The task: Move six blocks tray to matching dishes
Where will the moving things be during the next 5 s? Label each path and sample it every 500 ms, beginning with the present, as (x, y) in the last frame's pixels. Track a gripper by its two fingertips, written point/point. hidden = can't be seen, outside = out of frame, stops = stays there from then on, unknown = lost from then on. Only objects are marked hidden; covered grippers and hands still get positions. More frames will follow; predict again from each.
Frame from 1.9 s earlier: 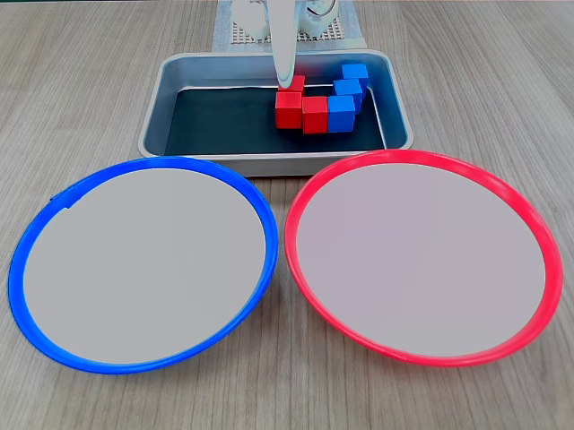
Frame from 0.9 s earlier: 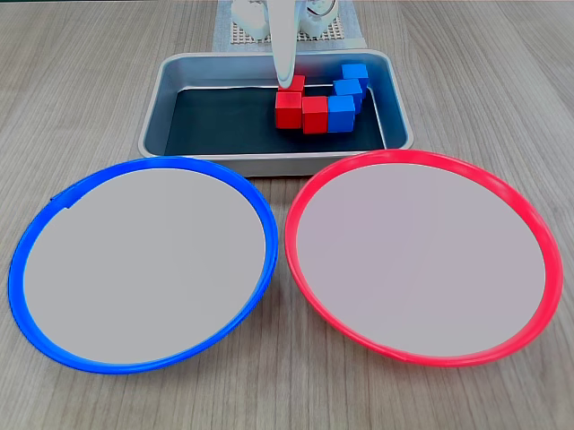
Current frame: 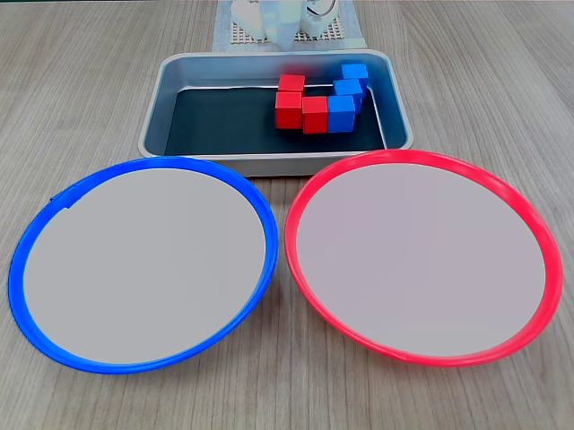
red cube: (291, 92) (293, 81) (296, 70) (338, 69) (402, 212) (440, 297) (440, 297) (440, 298) (436, 299) stops
red cube: (288, 110) (288, 117) (287, 123) (287, 127) (287, 127) (287, 127) (287, 124) (303, 125) (382, 200) (430, 245) (430, 245)
white robot gripper: (282, 46)/(286, 50) (281, 56)/(298, 59) (280, 66)/(310, 68) (305, 54)/(341, 55) (299, 71)/(316, 72) (282, 78)/(293, 86) (272, 107)/(294, 132) (284, 99)/(300, 117) (312, 99)/(323, 108) (325, 97)/(333, 103) (315, 92)/(326, 102)

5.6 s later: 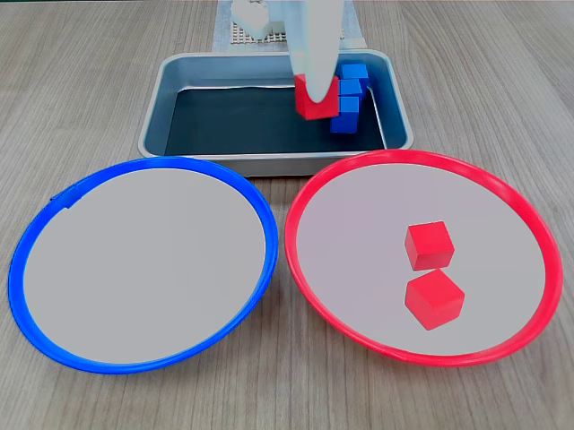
red cube: (317, 97) (369, 258) (379, 290) stops
blue cube: (344, 115) (344, 115) (344, 115) (346, 115) (289, 141) (193, 184) (156, 284) stops
blue cube: (347, 97) (347, 97) (347, 97) (347, 97) (347, 97) (347, 97) (347, 97) (347, 97) (288, 125) (213, 161) (139, 196)
white robot gripper: (304, 85)/(317, 101) (363, 154)/(387, 156) (320, 114)/(361, 115) (321, 104)/(366, 105) (271, 129)/(315, 135) (174, 169)/(217, 181) (151, 174)/(178, 176) (284, 85)/(327, 84) (255, 104)/(301, 108) (184, 150)/(232, 161) (114, 196)/(162, 214)

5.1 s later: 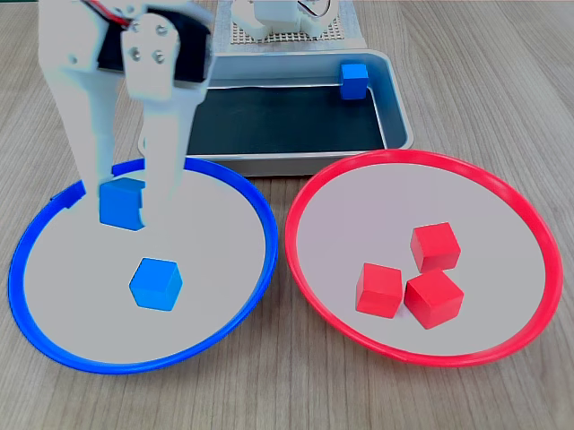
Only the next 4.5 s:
blue cube: (124, 203) (120, 269) (128, 271) (128, 271) (128, 271) (128, 271) (125, 270) stops
blue cube: (354, 81) (354, 81) (354, 81) (354, 81) (328, 87) (198, 147) (198, 211) (197, 274) stops
white robot gripper: (100, 205)/(148, 225) (207, 137)/(248, 143) (296, 82)/(326, 81) (333, 70)/(375, 69) (312, 80)/(343, 79) (183, 128)/(227, 141) (224, 89)/(248, 98) (265, 49)/(268, 55) (274, 82)/(275, 87) (272, 83)/(273, 88)

